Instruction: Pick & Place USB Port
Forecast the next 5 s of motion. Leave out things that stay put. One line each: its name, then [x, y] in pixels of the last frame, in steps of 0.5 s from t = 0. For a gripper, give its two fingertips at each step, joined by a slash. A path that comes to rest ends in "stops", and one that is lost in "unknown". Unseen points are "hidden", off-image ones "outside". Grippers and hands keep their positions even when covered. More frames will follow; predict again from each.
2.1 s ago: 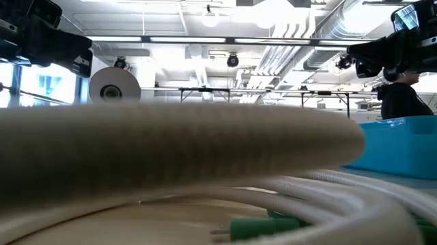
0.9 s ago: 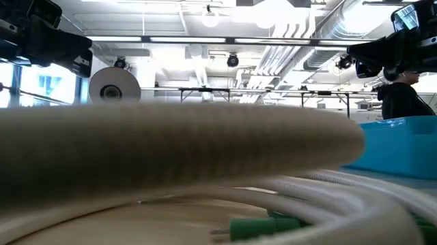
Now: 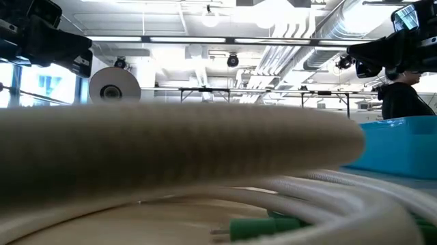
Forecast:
robot's left gripper: [88, 44]/[88, 44] [88, 44]/[88, 43] [88, 44]/[88, 44] [88, 44]/[88, 44] [88, 44]/[88, 44] [88, 44]/[88, 44] [88, 43]/[88, 43] [89, 43]/[89, 43] [91, 45]/[91, 45] [94, 48]/[94, 48] [107, 56]/[107, 56]
robot's right gripper: [349, 49]/[349, 49] [349, 49]/[349, 49] [349, 49]/[349, 49] [349, 49]/[349, 49] [349, 49]/[349, 49] [349, 49]/[349, 49] [349, 49]/[349, 49] [350, 49]/[350, 49] [349, 51]/[349, 51] [343, 59]/[343, 59] [340, 62]/[340, 62]

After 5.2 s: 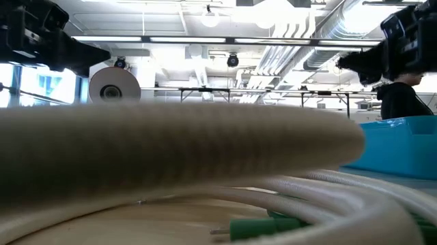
robot's right gripper: [339, 59]/[339, 59] [307, 38]/[307, 38] [262, 53]/[262, 54] [227, 80]/[228, 80] [212, 113]/[212, 111] [206, 127]/[206, 125] [203, 142]/[203, 139] [207, 145]/[208, 142] [200, 154]/[201, 151] [191, 150]/[192, 149] [186, 130]/[186, 129]

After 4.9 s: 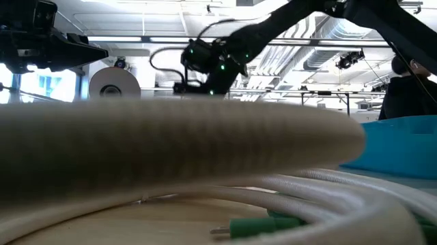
white coiled cable: hidden [230, 89] [302, 61] [310, 80] [321, 98] [331, 117] hidden hidden hidden hidden hidden
robot's left gripper: [106, 57]/[104, 57] [103, 56]/[102, 56] [104, 56]/[102, 56] [102, 54]/[100, 55] [100, 55]/[98, 55] [101, 54]/[99, 54] [101, 53]/[99, 53] [100, 54]/[98, 54] [104, 56]/[102, 56] [111, 65]/[102, 66] [106, 78]/[95, 75]
robot's right gripper: [184, 137]/[185, 136] [226, 79]/[226, 78] [287, 65]/[288, 64] [299, 89]/[299, 88] [303, 100]/[303, 99] [321, 128]/[321, 127] [306, 137]/[306, 137] [307, 135]/[309, 132] [301, 100]/[305, 99] [274, 57]/[275, 61] [282, 79]/[279, 81]

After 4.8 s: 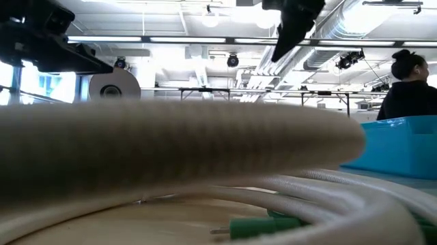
robot's left gripper: [111, 69]/[98, 67] [94, 104]/[84, 102] [81, 133]/[71, 133] [61, 141]/[51, 143] [60, 148]/[51, 150] [51, 161]/[44, 165] [72, 153]/[70, 154] [143, 86]/[143, 88] [182, 39]/[182, 41] [199, 20]/[199, 21] [206, 32]/[206, 33]
robot's right gripper: [275, 59]/[274, 63] [287, 104]/[283, 104] [282, 102]/[278, 103] [282, 101]/[278, 102] [282, 99]/[277, 101] [281, 96]/[275, 99] [280, 81]/[270, 85] [246, 58]/[245, 54] [213, 6]/[214, 12] outside/[214, 5] outside/[213, 1]

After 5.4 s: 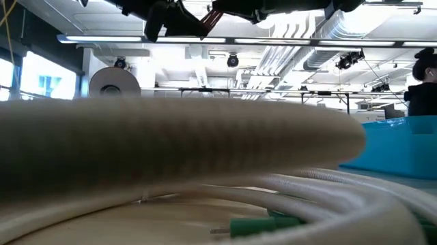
red coiled cable: [214, 16] [231, 31] [287, 50] [357, 63] [385, 86] [396, 92] hidden hidden hidden hidden hidden
robot's left gripper: [206, 31]/[206, 32] [206, 29]/[206, 35] [195, 48]/[192, 56] [190, 58]/[186, 66] [188, 63]/[182, 70] [183, 69]/[175, 74] [182, 69]/[174, 74] [155, 87]/[140, 88] [146, 83]/[128, 81] [148, 96]/[131, 94] [164, 115]/[142, 117]
robot's right gripper: [213, 4]/[213, 5] [217, 22]/[217, 22] [281, 50]/[281, 50] [350, 75]/[350, 76] [392, 108]/[392, 108] [415, 119]/[416, 120] [411, 120]/[413, 121] [341, 114]/[340, 119] [284, 74]/[276, 82] [283, 76]/[275, 82] [288, 75]/[279, 82]

